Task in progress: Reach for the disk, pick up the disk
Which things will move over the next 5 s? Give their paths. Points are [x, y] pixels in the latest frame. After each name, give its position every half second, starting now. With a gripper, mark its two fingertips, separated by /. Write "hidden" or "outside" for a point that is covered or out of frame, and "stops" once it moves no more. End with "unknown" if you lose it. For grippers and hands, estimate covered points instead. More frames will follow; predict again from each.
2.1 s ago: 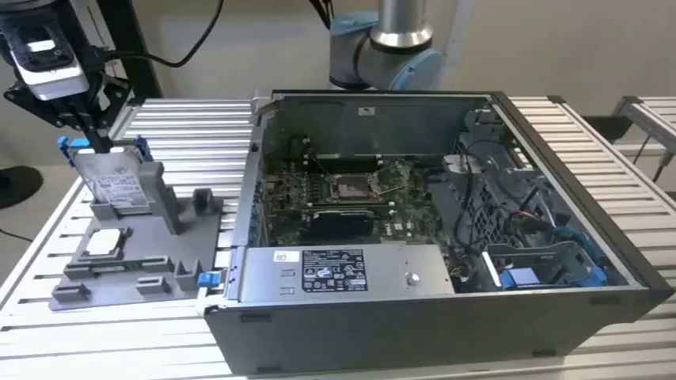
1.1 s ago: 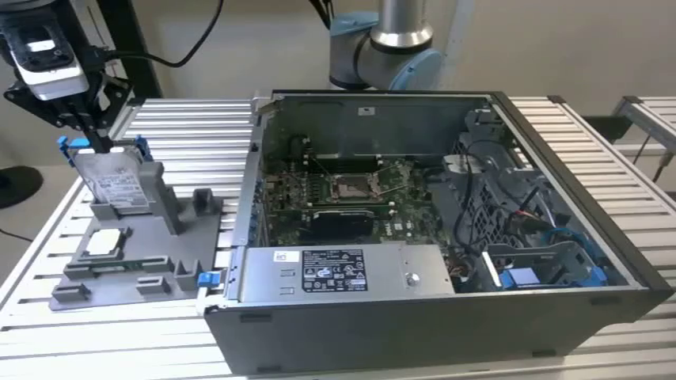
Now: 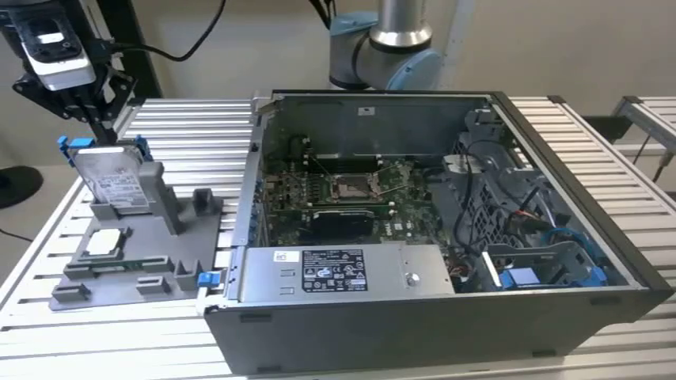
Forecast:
black robot gripper: [103, 145]/[112, 144] [94, 138]/[104, 137] [86, 134]/[96, 132] [79, 131]/[89, 130] [74, 130]/[83, 129] [70, 130]/[79, 129] stops

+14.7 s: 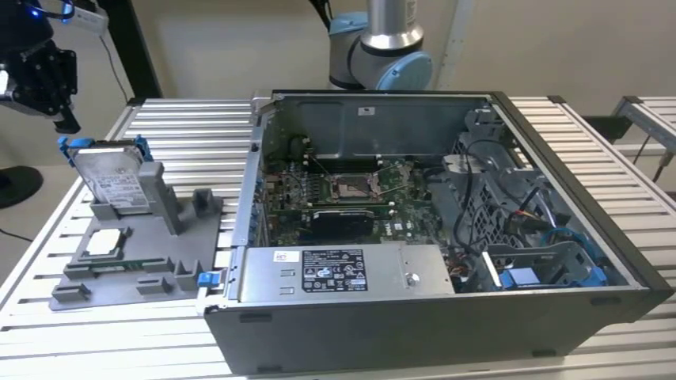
black robot gripper: [68, 132]/[72, 129] [68, 132]/[72, 129] [67, 134]/[74, 128] [63, 137]/[77, 125] [59, 140]/[79, 122] [56, 142]/[80, 118] [60, 146]/[84, 122] [63, 151]/[87, 127] [67, 156]/[89, 131] [71, 160]/[92, 136] [74, 165]/[96, 141]

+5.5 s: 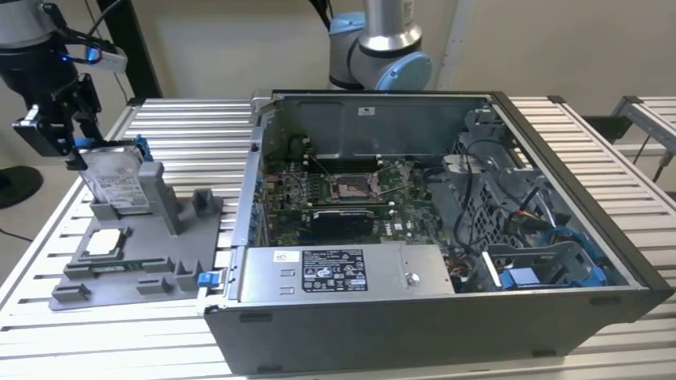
black robot gripper: [77, 169]/[98, 145] [80, 174]/[101, 149] [84, 178]/[104, 154] [87, 183]/[107, 159] [90, 185]/[107, 162] [91, 186]/[106, 164] [93, 186]/[105, 167] [94, 187]/[105, 169] stops

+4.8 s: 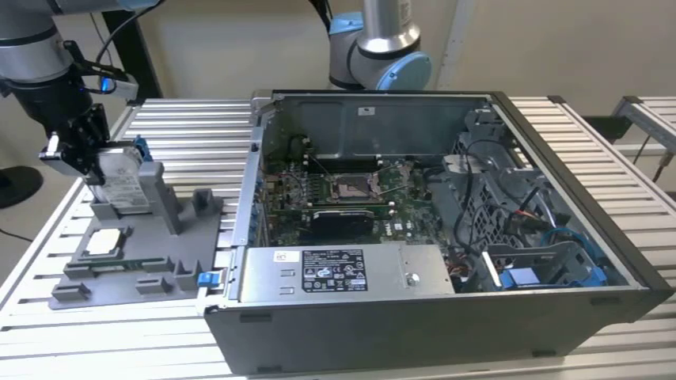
hard disk in blue caddy: [117, 177] [117, 177] [117, 177] [117, 177] [117, 177] [116, 176] [115, 174] [113, 171] [111, 169] stops
black robot gripper: [96, 185]/[102, 173] [96, 185]/[102, 173] [96, 185]/[102, 173] [96, 184]/[102, 173] [95, 184]/[102, 172] [95, 184]/[101, 172] [93, 181]/[100, 169] [91, 178]/[98, 166] [90, 176]/[97, 164] stops

